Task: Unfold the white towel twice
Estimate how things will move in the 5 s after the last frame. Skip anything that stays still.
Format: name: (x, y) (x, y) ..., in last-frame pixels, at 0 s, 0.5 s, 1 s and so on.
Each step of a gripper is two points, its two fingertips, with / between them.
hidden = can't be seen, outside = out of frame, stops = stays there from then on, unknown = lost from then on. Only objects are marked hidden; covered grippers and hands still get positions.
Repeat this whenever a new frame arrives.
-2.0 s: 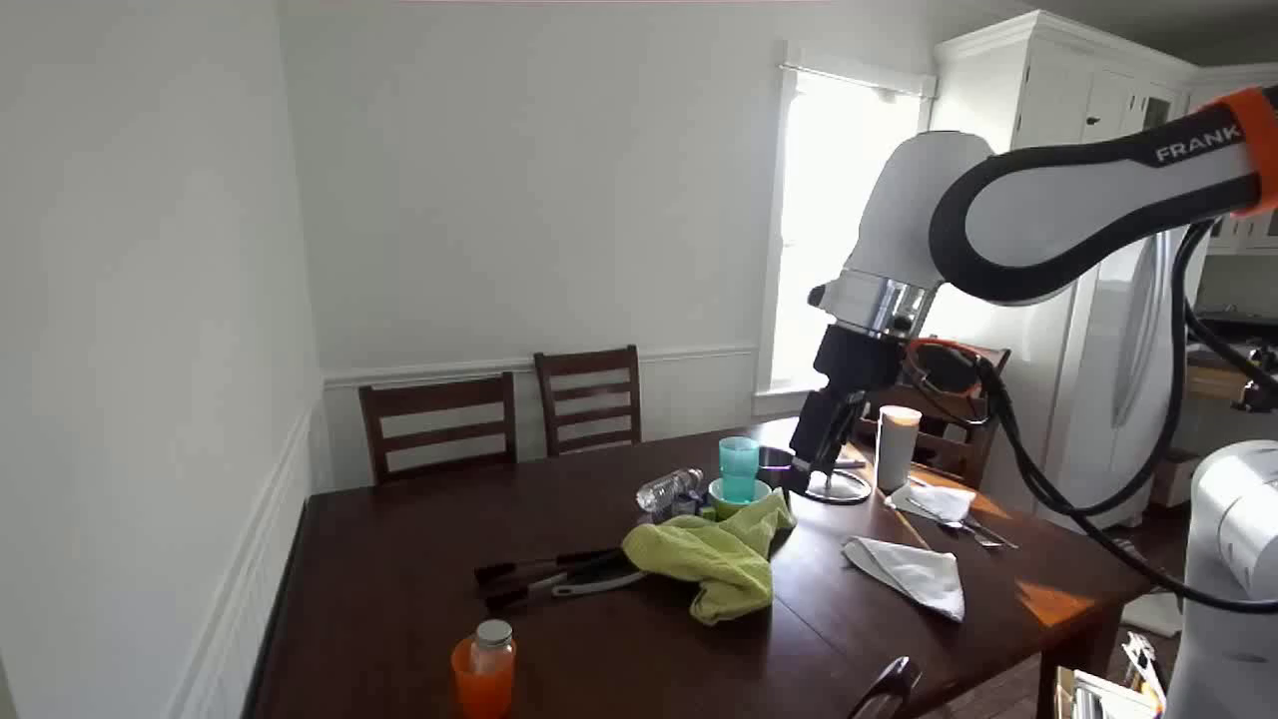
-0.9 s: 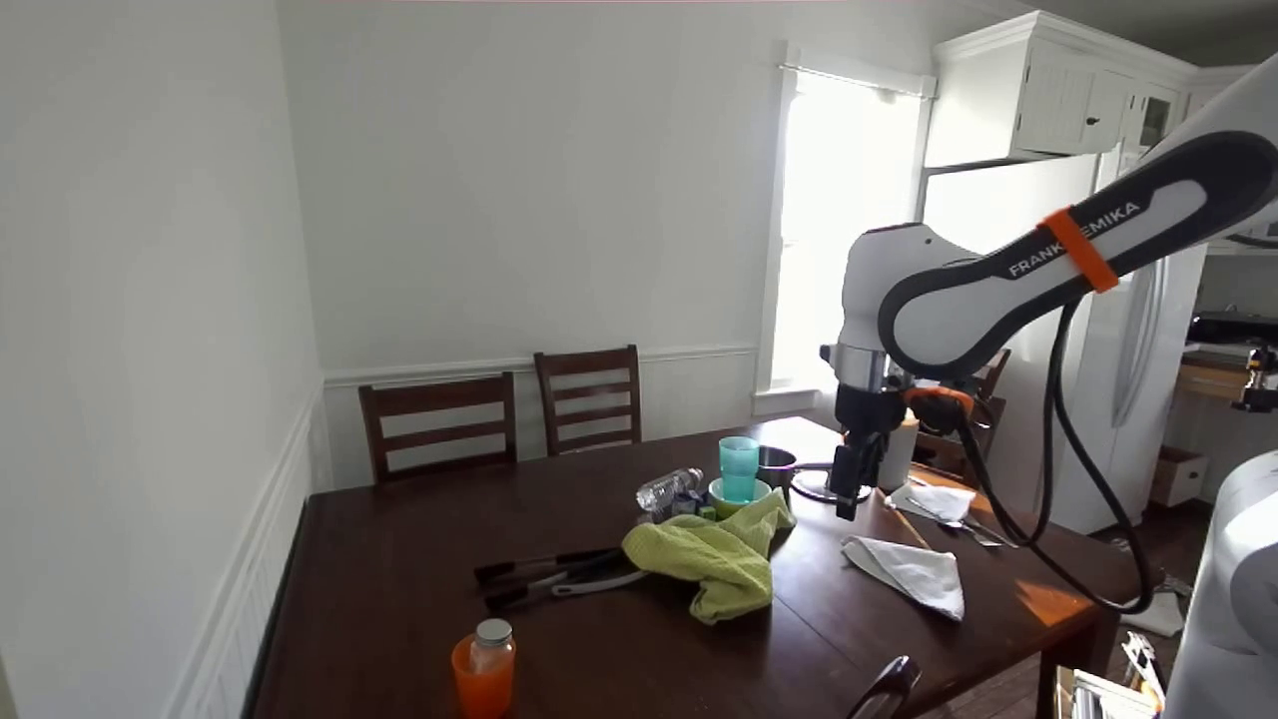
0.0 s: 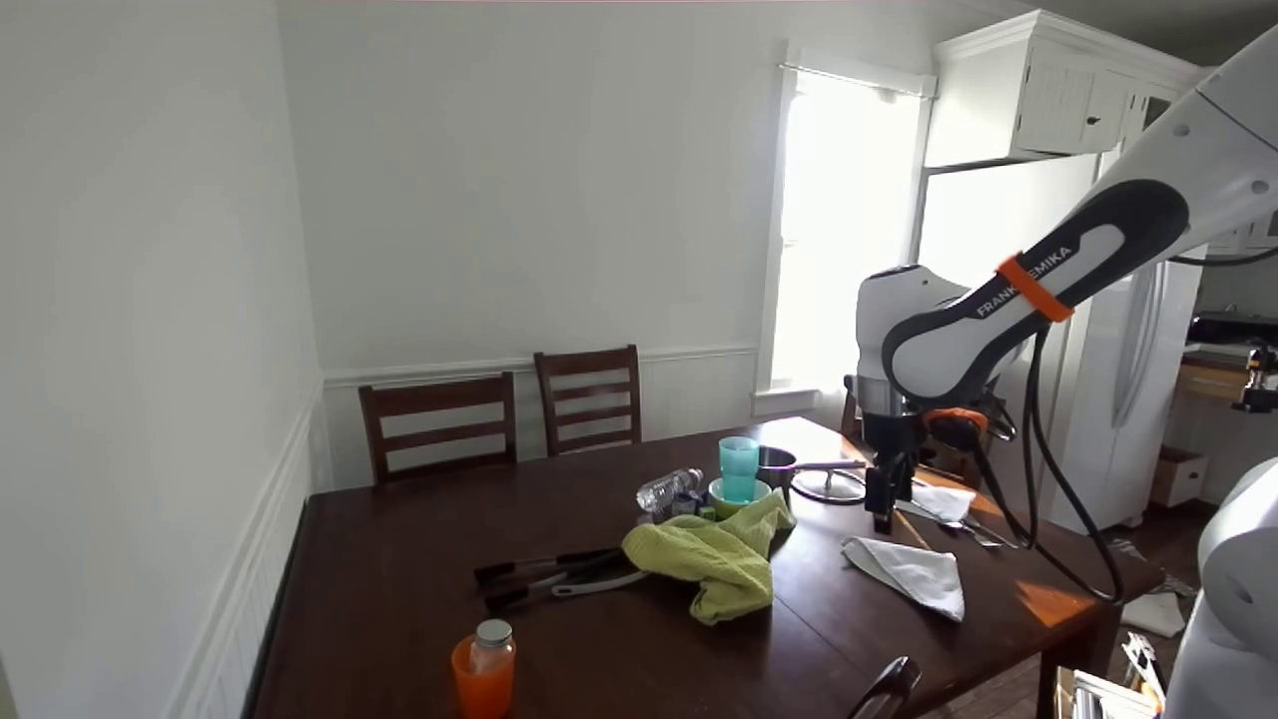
gripper: (902, 498)/(882, 529) (933, 517)/(917, 551) (954, 543)/(944, 582) (972, 574)/(965, 618) (980, 592)/(967, 637) (951, 585)/(933, 626) (941, 598)/(932, 620) (932, 596)/(931, 597) (931, 562)/(931, 563) (944, 520)/(943, 521) (945, 520)/(944, 521)

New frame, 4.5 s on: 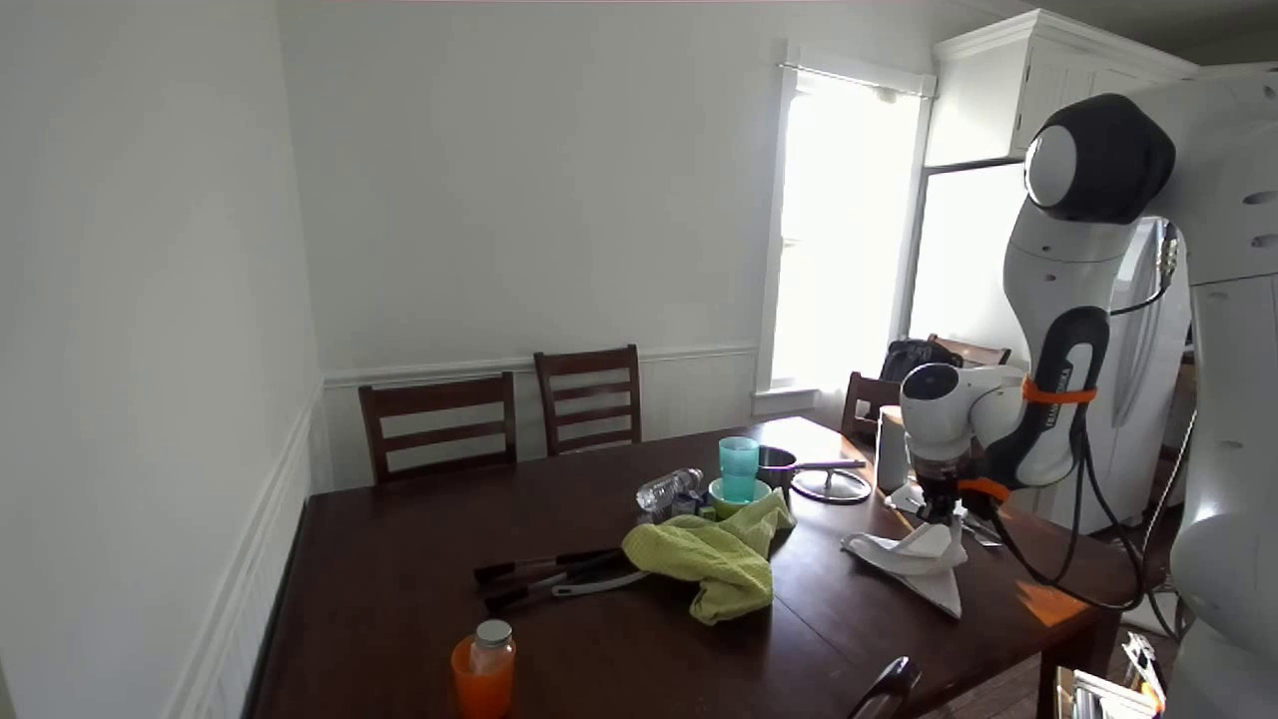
gripper: (944, 521)/(943, 522) (945, 520)/(944, 521) (953, 512)/(952, 513) (944, 508)/(943, 509) (943, 506)/(941, 507) (920, 490)/(919, 491) (912, 486)/(911, 487) (927, 485)/(919, 488) (959, 460)/(928, 469) (977, 455)/(934, 468) (976, 487)/(935, 501)

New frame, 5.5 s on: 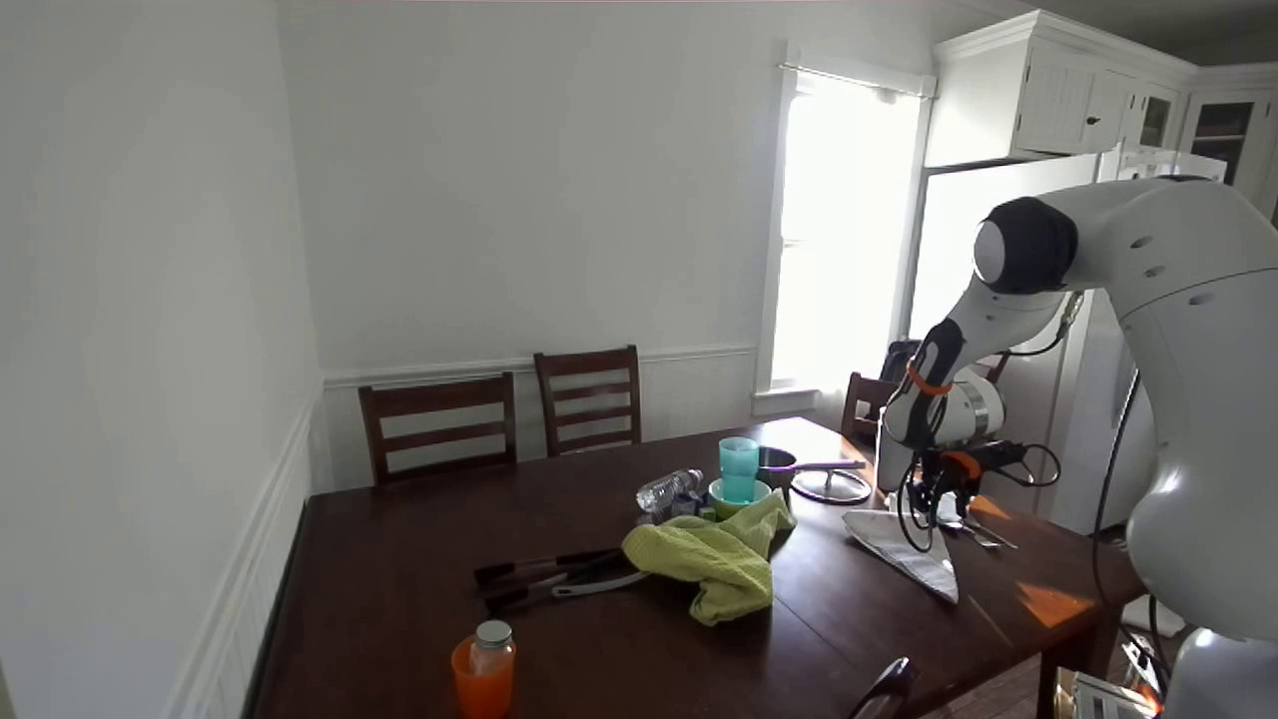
white towel: (907, 547) (907, 547) (907, 547) (906, 548) (899, 552) (886, 559) stops
gripper: (961, 515)/(933, 524) (937, 541)/(929, 543) (934, 562)/(934, 562) (933, 569)/(932, 569) (930, 570)/(930, 570) (914, 576)/(913, 576) (896, 585)/(896, 585) (903, 547)/(902, 547) (915, 506)/(894, 511) (913, 506)/(891, 511) (894, 500)/(852, 509)

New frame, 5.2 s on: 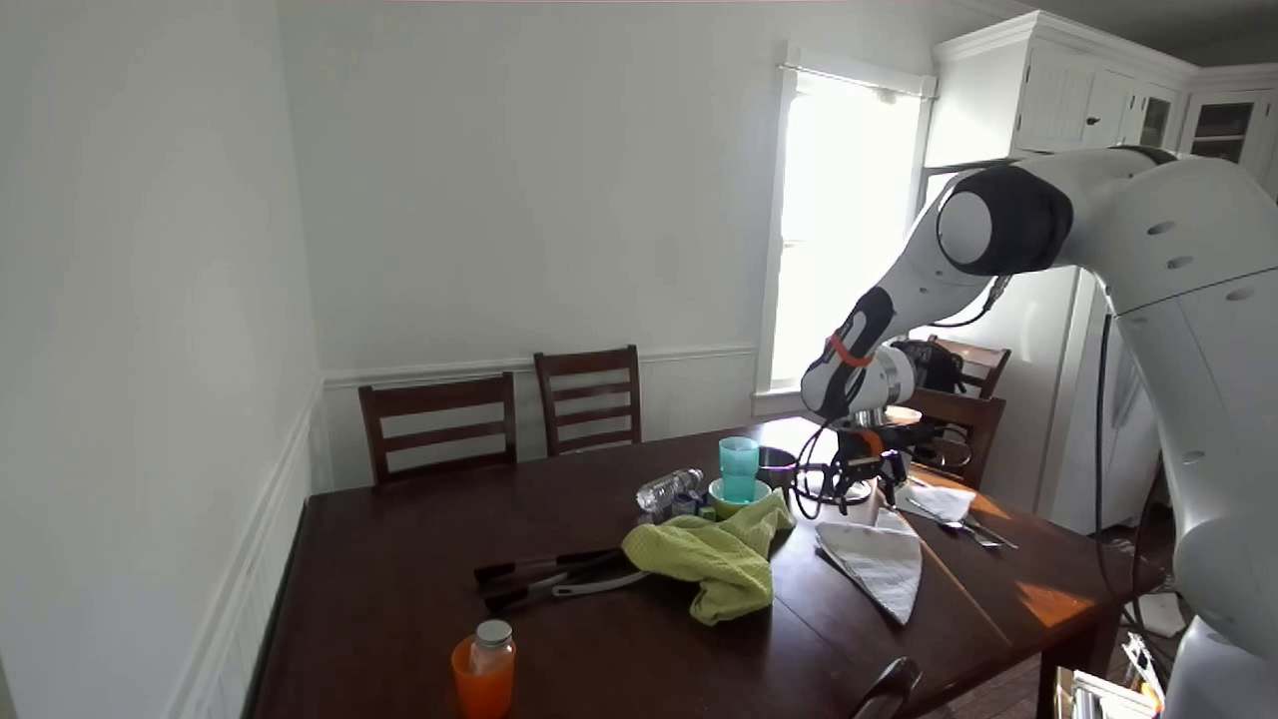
gripper: (890, 503)/(847, 512) (881, 513)/(837, 520) (857, 511)/(814, 515) (846, 520)/(805, 524) (834, 530)/(814, 532) (825, 533)/(825, 533) (828, 525)/(816, 526) (835, 531)/(803, 535) (822, 535)/(811, 536) (822, 534)/(820, 534) (827, 525)/(825, 526)

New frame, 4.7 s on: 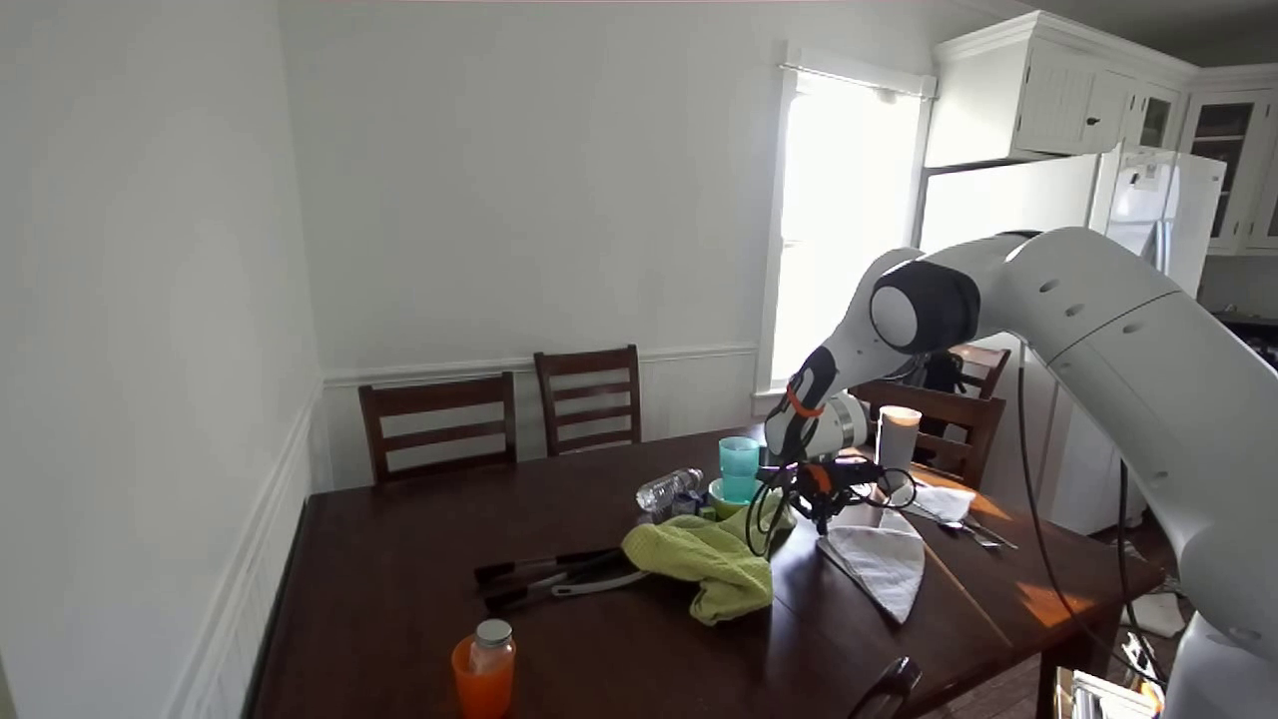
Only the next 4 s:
white towel: (883, 561) (884, 561) (885, 561) (885, 561) (891, 562) (901, 563) (923, 570) (932, 575) (933, 575)
gripper: (824, 531)/(822, 531) (834, 520)/(832, 520) (873, 508)/(872, 508) (913, 519)/(911, 520) (912, 520)/(911, 521) (966, 534)/(964, 535) (1018, 549)/(1017, 550) (1022, 537)/(1003, 552) (998, 507)/(949, 524)

